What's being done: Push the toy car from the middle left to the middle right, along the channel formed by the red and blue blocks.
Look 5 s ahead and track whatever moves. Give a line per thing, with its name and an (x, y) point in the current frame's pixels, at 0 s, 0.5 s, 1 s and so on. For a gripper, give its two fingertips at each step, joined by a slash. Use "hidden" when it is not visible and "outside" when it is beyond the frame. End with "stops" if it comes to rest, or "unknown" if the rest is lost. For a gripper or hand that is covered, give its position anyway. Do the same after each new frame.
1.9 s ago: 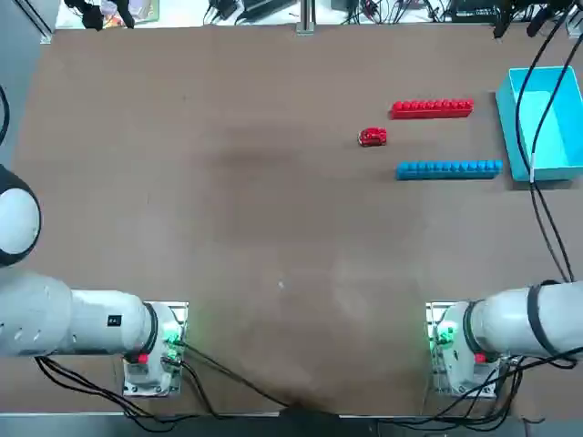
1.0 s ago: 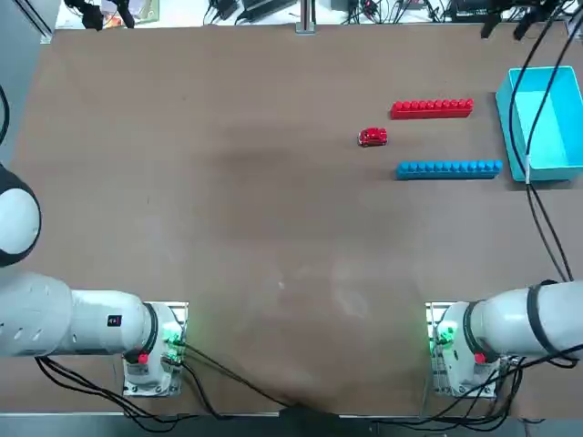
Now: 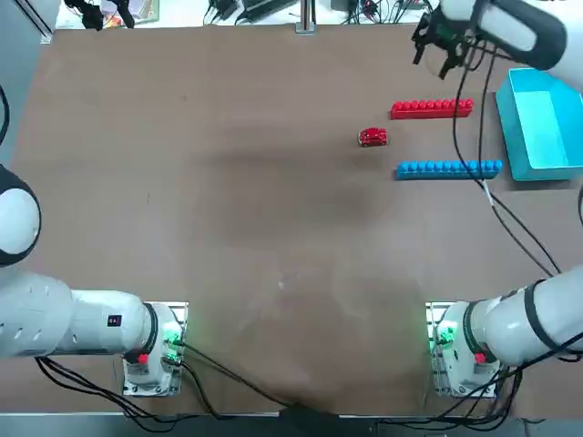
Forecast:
right gripper: (415, 63)/(442, 77) (394, 76)/(415, 95) (385, 85)/(401, 108) (381, 93)/(392, 117) (378, 102)/(387, 126) (375, 111)/(383, 135) (374, 117)/(381, 140) (374, 122)/(380, 144) stops

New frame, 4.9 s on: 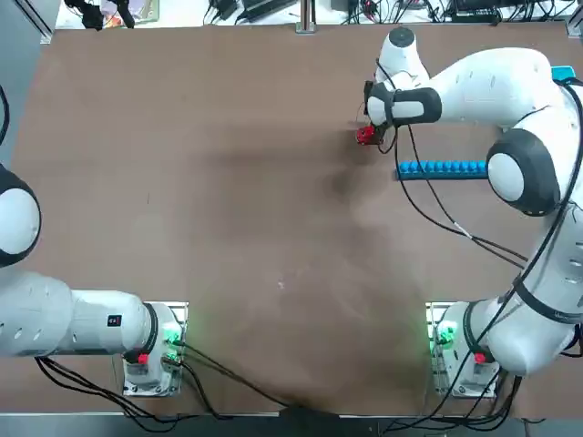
red toy car: (371, 136) (369, 136) (362, 135) (356, 135) (349, 135) (342, 135) (335, 134) (340, 135) (361, 136) (414, 137) (466, 138)
right gripper: (373, 127)/(378, 144) (372, 127)/(376, 144) (365, 127)/(369, 144) (358, 127)/(362, 144) (351, 127)/(355, 144) (344, 127)/(349, 144) (337, 126)/(342, 143) (330, 123)/(335, 145) (330, 114)/(336, 139) (343, 90)/(351, 114) (355, 65)/(367, 90)

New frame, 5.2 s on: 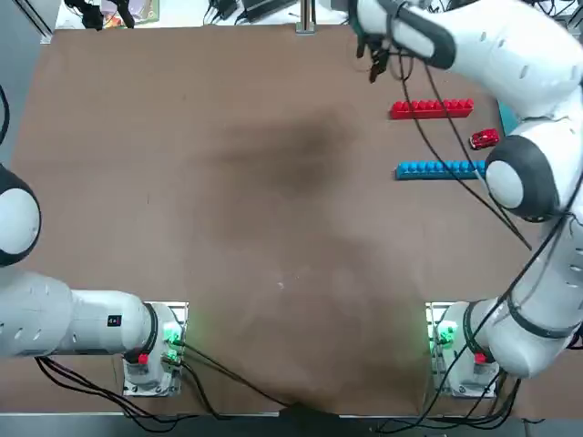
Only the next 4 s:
right gripper: (359, 57)/(372, 82) (407, 47)/(427, 57) (455, 37)/(483, 33) outside outside outside outside (505, 33)/(540, 31) (505, 33)/(540, 31)

